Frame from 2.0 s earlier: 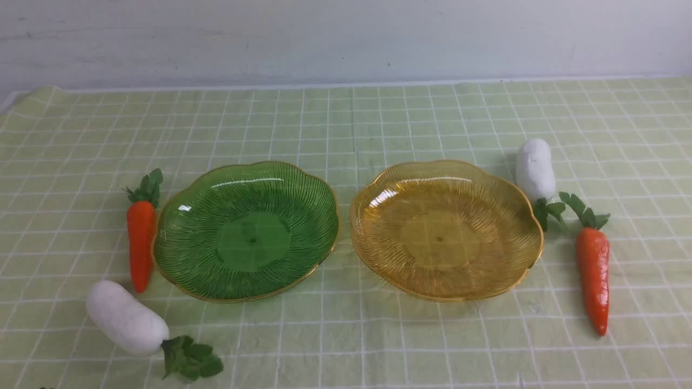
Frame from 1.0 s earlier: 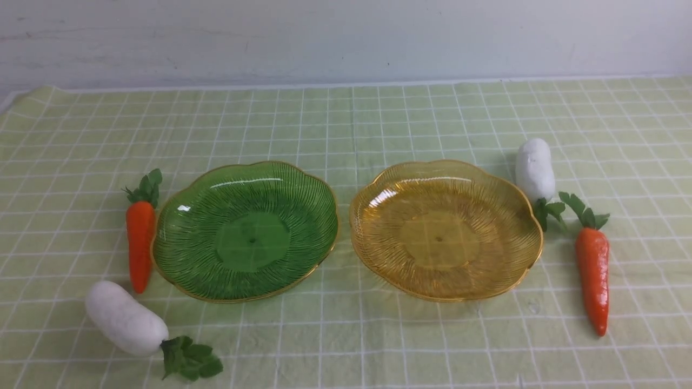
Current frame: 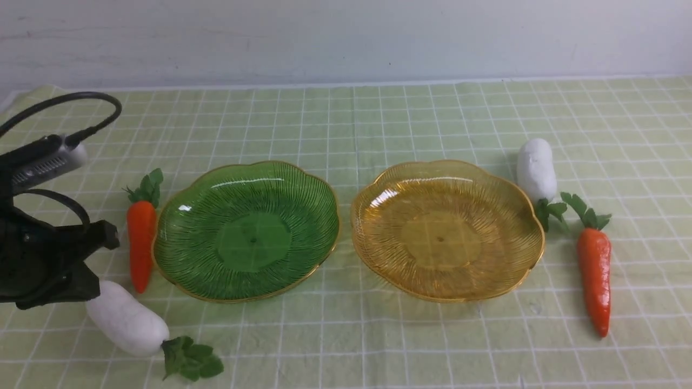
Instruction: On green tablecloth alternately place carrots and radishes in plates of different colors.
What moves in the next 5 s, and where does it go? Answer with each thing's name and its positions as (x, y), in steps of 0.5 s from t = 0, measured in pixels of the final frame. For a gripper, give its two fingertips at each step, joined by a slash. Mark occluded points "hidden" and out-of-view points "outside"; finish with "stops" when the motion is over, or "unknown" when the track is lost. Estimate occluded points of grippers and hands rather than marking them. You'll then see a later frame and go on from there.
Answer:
white radish with leaves: (146, 328) (139, 335) (142, 325) (189, 250) (211, 223) (217, 230) (221, 233) (223, 233) (220, 233) (223, 230) (243, 231)
white radish with leaves: (538, 179) (538, 179) (538, 179) (538, 179) (537, 150) (534, 101) (483, 102) (359, 178) (270, 222) (269, 222) (284, 220)
orange carrot: (142, 229) (142, 229) (142, 229) (142, 229) (142, 229) (142, 229) (142, 229) (142, 229) (143, 229) (154, 207) (286, 131)
robot's left gripper: (97, 286)/(97, 286) (94, 311)/(131, 294) (110, 341)/(146, 322) (151, 221)/(188, 216) (215, 213)/(246, 211) (197, 181)/(238, 184) (80, 164)/(80, 164) (108, 210)/(124, 206) (111, 228)/(153, 216) (115, 206)/(138, 200) (303, 128)/(327, 128)
robot's right gripper: outside (682, 294)/(682, 294) (682, 194)/(682, 194) (621, 134)/(629, 134) (533, 156)/(574, 160) (538, 139)/(569, 141) (395, 78)/(426, 85) (267, 167)/(296, 174) (268, 167)/(305, 172) (383, 47)/(398, 45) (643, 146)/(645, 146)

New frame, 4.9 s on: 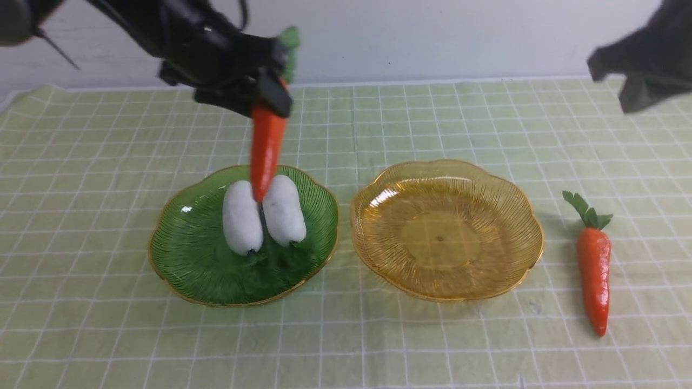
orange carrot: (270, 120) (385, 204) (434, 227) stops
orange carrot: (592, 263) (592, 263) (586, 240) (520, 221) (473, 229) (465, 234) stops
robot's left gripper: (259, 113)/(282, 110) (410, 203)/(436, 206) (365, 168)/(385, 169) (231, 111)/(231, 111) (155, 264)/(155, 264) (111, 265)/(111, 265) (110, 241)/(110, 241) (74, 259)/(74, 259) (51, 309)/(51, 309) (36, 311)/(36, 311) outside
robot's right gripper: (627, 105)/(627, 105) (601, 240)/(636, 244) (587, 272)/(606, 273) (484, 190)/(505, 193) (489, 179)/(519, 184) outside outside outside outside outside outside

